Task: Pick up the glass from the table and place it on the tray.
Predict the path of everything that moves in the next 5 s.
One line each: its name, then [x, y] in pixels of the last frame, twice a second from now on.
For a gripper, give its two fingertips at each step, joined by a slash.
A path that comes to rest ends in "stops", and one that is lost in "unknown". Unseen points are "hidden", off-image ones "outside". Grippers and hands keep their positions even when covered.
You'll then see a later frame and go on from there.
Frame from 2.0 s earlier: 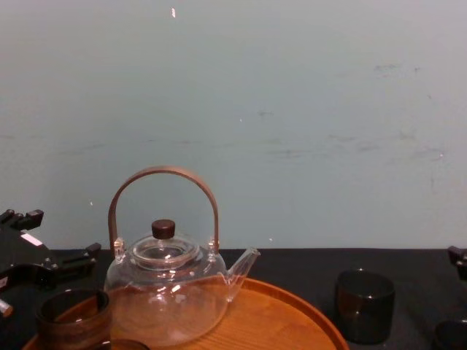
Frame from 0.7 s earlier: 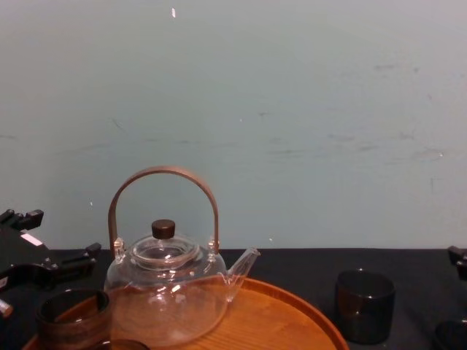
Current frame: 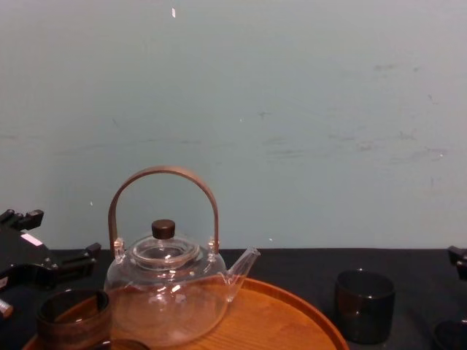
right gripper: [451, 254]/[466, 233] [463, 252]/[466, 232] outside outside outside outside outside outside outside outside outside

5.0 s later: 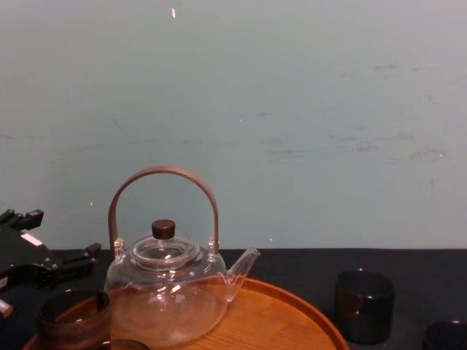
smoky dark glass cup: [447, 338] [447, 338] [437, 313] [381, 290] [343, 305] [305, 320] [268, 335] [268, 337] [268, 339] stops
right gripper: outside outside [428, 319]/[457, 283] [360, 295]/[392, 257] [329, 313]/[353, 279] [297, 332]/[315, 300] [266, 349]/[277, 321] [267, 349]/[279, 328] [269, 349]/[282, 336] [274, 349]/[287, 341] [283, 349]/[295, 342]

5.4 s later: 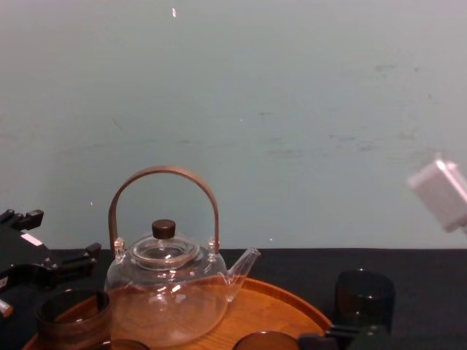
right gripper: [290, 349]/[302, 343] [338, 349]/[360, 313] [392, 313]/[418, 272] [409, 309]/[443, 277] [418, 308]/[460, 283] [389, 314]/[430, 288] [362, 313]/[403, 289] [352, 305]/[387, 284] [343, 302]/[378, 282] [341, 301]/[374, 281] [340, 300]/[373, 280]

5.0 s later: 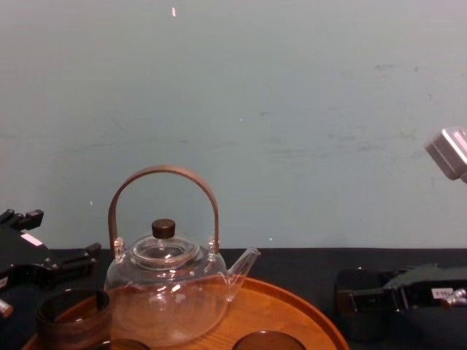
smoky dark glass cup: [364, 305] [366, 304] [367, 303] [367, 267] [346, 238] [317, 248] [288, 270] [270, 287] [275, 296] [281, 304] [284, 310]
right gripper: [340, 300]/[373, 280] [341, 300]/[373, 280] [343, 299]/[376, 279] [349, 261]/[379, 242] [330, 232]/[364, 212] [301, 243]/[335, 220] [271, 267]/[304, 240] [253, 285]/[285, 255] [258, 292]/[290, 264] [263, 300]/[294, 274] [265, 307]/[298, 280]

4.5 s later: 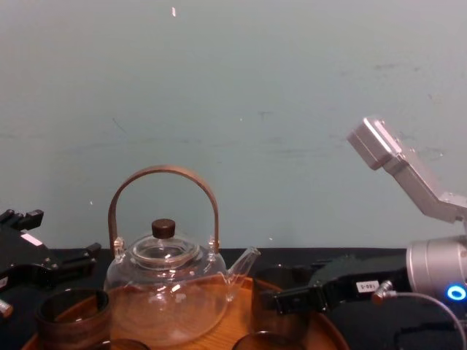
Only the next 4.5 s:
right gripper: [263, 300]/[295, 274] [266, 308]/[298, 281] [265, 310]/[301, 281] [265, 310]/[302, 281] [286, 303]/[319, 274] [328, 288]/[363, 258] [379, 256]/[421, 233] [422, 242]/[466, 222] [430, 253]/[466, 233] [430, 253]/[466, 233]

